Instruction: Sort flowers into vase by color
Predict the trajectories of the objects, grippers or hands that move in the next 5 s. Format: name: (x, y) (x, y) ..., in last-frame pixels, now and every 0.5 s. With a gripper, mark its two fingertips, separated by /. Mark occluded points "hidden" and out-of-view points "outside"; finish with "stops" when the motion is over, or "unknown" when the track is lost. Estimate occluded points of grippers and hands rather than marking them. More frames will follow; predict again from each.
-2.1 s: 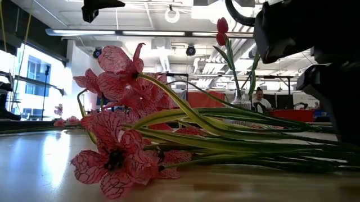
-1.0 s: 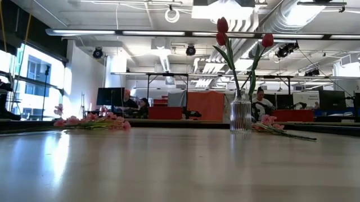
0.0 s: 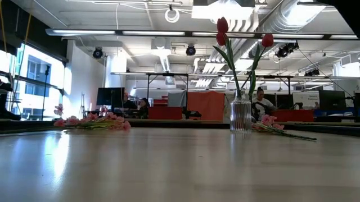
robot's left gripper: outside outside outside outside outside outside (62, 75)/(75, 69) (54, 107)/(70, 105) (65, 128)/(79, 128) (63, 122)/(78, 121) (48, 131)/(65, 130)
robot's right gripper: outside outside outside outside/(116, 8) (234, 36)/(218, 59) (296, 73)/(289, 85) (326, 82)/(328, 104) (312, 80)/(308, 106) (263, 81)/(274, 103) (256, 82)/(267, 103) (256, 83)/(265, 103)

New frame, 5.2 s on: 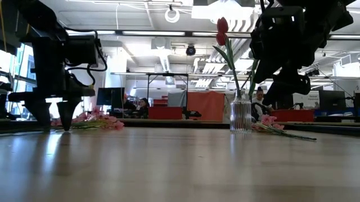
pink flower bunch: (85, 122) (104, 103) (118, 67) (72, 13) hidden hidden hidden hidden hidden hidden hidden
robot's left gripper: (49, 131)/(66, 131) (73, 129)/(74, 129) (108, 68)/(108, 68) outside outside outside outside outside outside outside outside
robot's right gripper: (256, 83)/(265, 103) (255, 82)/(264, 102) (255, 82)/(264, 102) (253, 81)/(264, 102) (236, 64)/(253, 90) (228, 56)/(246, 83) (228, 56)/(246, 83) (227, 56)/(247, 83) (227, 56)/(248, 82) (221, 45)/(240, 72) (221, 46)/(239, 73)

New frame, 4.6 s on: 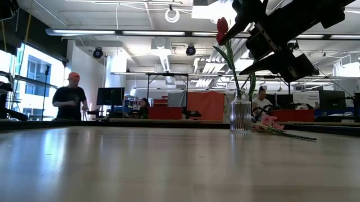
robot's right gripper: (221, 45)/(240, 72) (221, 46)/(239, 73) (221, 46)/(239, 73) (221, 46)/(239, 73) (221, 49)/(239, 75) (219, 49)/(236, 75) (212, 36)/(225, 63) (212, 38)/(225, 64) (211, 40)/(223, 68) (282, 86)/(298, 100) (276, 116)/(294, 120)

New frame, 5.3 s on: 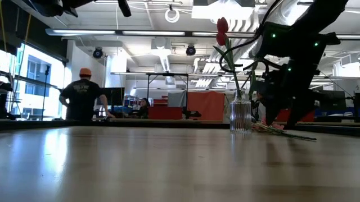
pink flower bunch: (272, 127) (272, 127) (272, 126) (290, 120) (305, 129) (228, 47) hidden hidden hidden hidden hidden
robot's right gripper: (269, 123)/(288, 125) (267, 133)/(287, 134) (291, 135)/(293, 135) (342, 115)/(342, 115) outside (295, 40)/(295, 40) outside outside outside outside outside

